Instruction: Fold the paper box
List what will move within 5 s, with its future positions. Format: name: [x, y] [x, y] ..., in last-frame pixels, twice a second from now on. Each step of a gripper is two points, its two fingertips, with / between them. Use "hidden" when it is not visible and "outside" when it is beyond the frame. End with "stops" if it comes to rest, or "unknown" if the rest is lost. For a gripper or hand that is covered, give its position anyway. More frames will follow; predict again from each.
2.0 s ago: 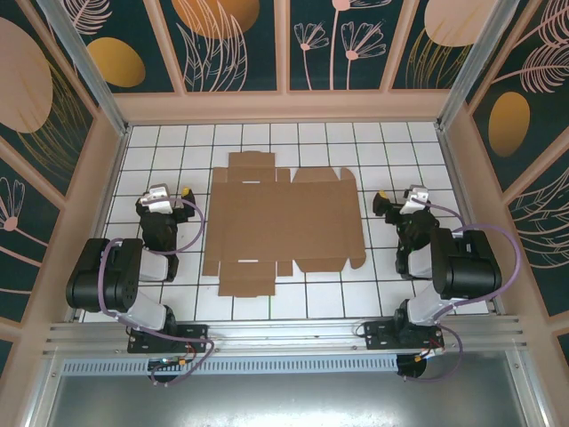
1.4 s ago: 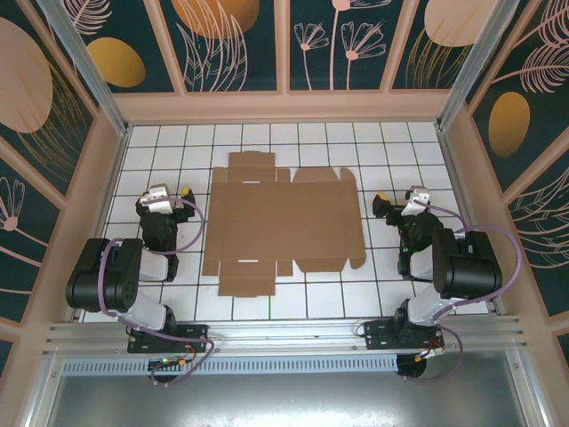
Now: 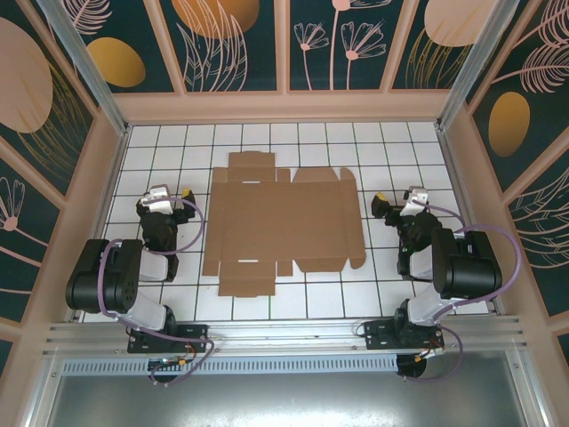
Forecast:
brown cardboard box blank: [279, 222] [279, 222] [279, 222] [279, 222] [281, 221] [281, 208] [279, 206] stops
robot's left gripper: [152, 195]/[183, 190] [153, 160]/[187, 156] [204, 166]/[218, 158] [234, 223]/[235, 223] [244, 215]/[244, 215] [256, 180]/[256, 180] [289, 168]/[289, 168] [272, 152]/[272, 152] [250, 209]/[250, 209] [250, 191]/[250, 191] [256, 183]/[265, 180]
robot's right gripper: [380, 193]/[409, 194] [356, 155]/[388, 150] [332, 123]/[364, 123] [309, 192]/[317, 191] [319, 197]/[319, 196] [333, 216]/[333, 216] [282, 241]/[283, 241] [324, 174]/[326, 174] [337, 194]/[337, 194] [320, 235]/[321, 235] [321, 174]/[345, 177]

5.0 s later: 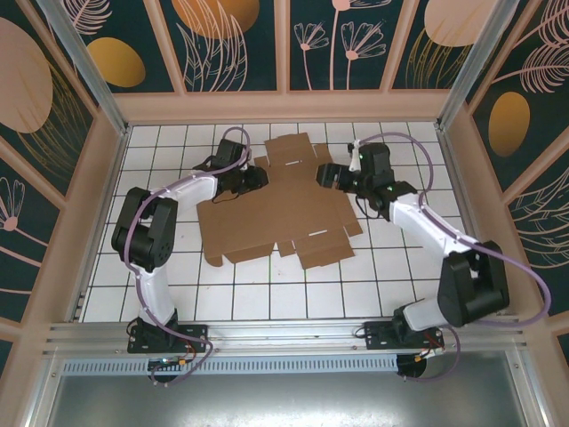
brown cardboard box blank: [281, 202] [281, 202] [281, 201] [276, 201] [275, 201] [273, 202] [276, 200] [279, 199] [283, 196] [289, 192] [287, 192]
robot's left gripper: [257, 183]/[265, 180] [264, 196]/[272, 193] [264, 196]/[270, 193] [263, 196]/[269, 193] [263, 196]/[268, 193] [262, 195]/[268, 192] [263, 195]/[268, 193] [265, 195]/[270, 192] [265, 194]/[269, 192] [262, 191]/[268, 188] [261, 199]/[264, 197]
robot's right gripper: [321, 173]/[345, 176] [338, 182]/[358, 188] [334, 193]/[344, 197] [337, 196]/[340, 196] [330, 194]/[336, 194] [329, 198]/[331, 197] [335, 191]/[343, 191] [330, 190]/[337, 193] [327, 193]/[329, 194] [334, 173]/[335, 173] [317, 163]/[318, 162]

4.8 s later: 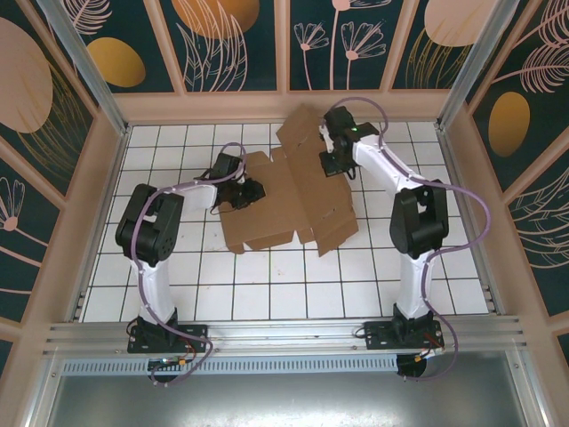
brown cardboard box blank: [293, 189] [280, 196] [273, 200] [286, 193] [287, 193] [289, 192] [289, 195] [285, 201] [282, 207] stops
robot's left gripper: [259, 197]/[263, 194] [262, 200]/[264, 199] [262, 199]/[264, 198] [250, 203]/[253, 201] [250, 203]/[251, 201] [249, 203]/[251, 201] [240, 150]/[247, 140] [254, 152]/[259, 141] [265, 153]/[268, 147] [266, 154]/[266, 153] [267, 154]/[268, 152]
robot's right gripper: [333, 169]/[334, 168] [289, 171]/[291, 169] [274, 180]/[276, 179] [301, 159]/[305, 156] [313, 156]/[316, 153] [313, 158]/[314, 156] [310, 157]/[311, 155] [305, 162]/[306, 161] [297, 166]/[298, 165] [280, 165]/[293, 146] [298, 168]/[314, 159]

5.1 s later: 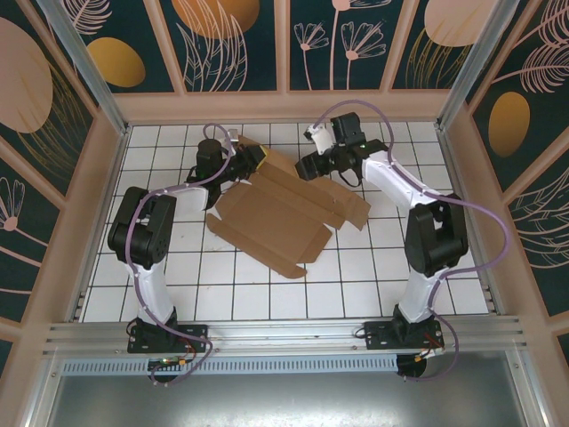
brown cardboard box blank: [281, 207] [282, 208] [278, 206] [271, 209] [265, 214] [266, 213] [267, 213] [268, 211] [268, 208] stops
robot's left gripper: [267, 154]/[268, 152] [272, 160]/[274, 157] [272, 158]/[272, 158] [251, 166]/[252, 166] [238, 171]/[238, 171] [241, 169]/[241, 168] [244, 168]/[244, 168] [244, 167]/[245, 167] [245, 157]/[245, 156] [245, 153]/[245, 152] [244, 152]/[244, 152]
robot's right gripper: [298, 168]/[314, 159] [297, 173]/[307, 167] [298, 172]/[311, 165] [318, 144]/[334, 143] [321, 150]/[337, 154] [311, 159]/[327, 165] [303, 165]/[316, 173] [302, 164]/[310, 173] [327, 177]/[339, 182] [321, 201]/[336, 206] [314, 193]/[324, 200]

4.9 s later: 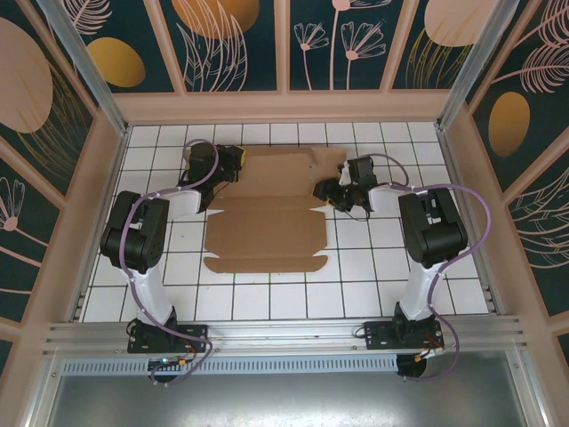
brown cardboard box blank: [265, 207] [265, 207] [264, 207] [263, 206] [263, 205] [260, 207] [255, 206] [255, 210] stops
robot's left gripper: [244, 152]/[244, 152] [243, 152]/[243, 152] [243, 153]/[243, 152] [242, 152]/[242, 151] [244, 155]/[244, 154] [243, 154]/[243, 153] [243, 152]/[243, 152] [245, 159]/[245, 159] stops
robot's right gripper: [314, 193]/[324, 200] [305, 192]/[313, 198] [294, 193]/[304, 197] [334, 169]/[344, 168] [340, 179]/[354, 175] [320, 180]/[323, 178] [302, 183]/[311, 179] [299, 199]/[310, 191] [301, 204]/[314, 190] [325, 191]/[339, 181] [304, 203]/[319, 189]

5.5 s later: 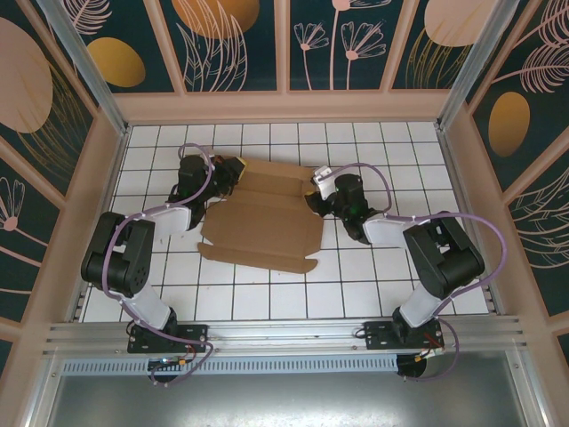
brown cardboard box blank: [259, 212] [263, 208] [262, 206] [263, 205] [263, 205] [263, 204] [267, 209] [271, 212] [276, 215] [281, 224] [285, 232]
robot's left gripper: [245, 164]/[245, 164] [246, 165]/[246, 165] [243, 164]/[243, 164] [240, 163]/[240, 163] [239, 161]/[239, 161] [241, 162]/[241, 161] [248, 164]/[248, 164] [248, 165]/[248, 165] [250, 167]/[250, 164] [233, 183]/[242, 169] [233, 185]/[244, 177]
robot's right gripper: [309, 192]/[319, 186] [311, 184]/[318, 180] [307, 179]/[315, 174] [308, 171]/[311, 170] [308, 165]/[310, 165] [308, 169]/[320, 167] [319, 177]/[338, 172] [317, 181]/[330, 177] [321, 179]/[323, 179] [333, 189]/[334, 188] [339, 199]/[341, 199]

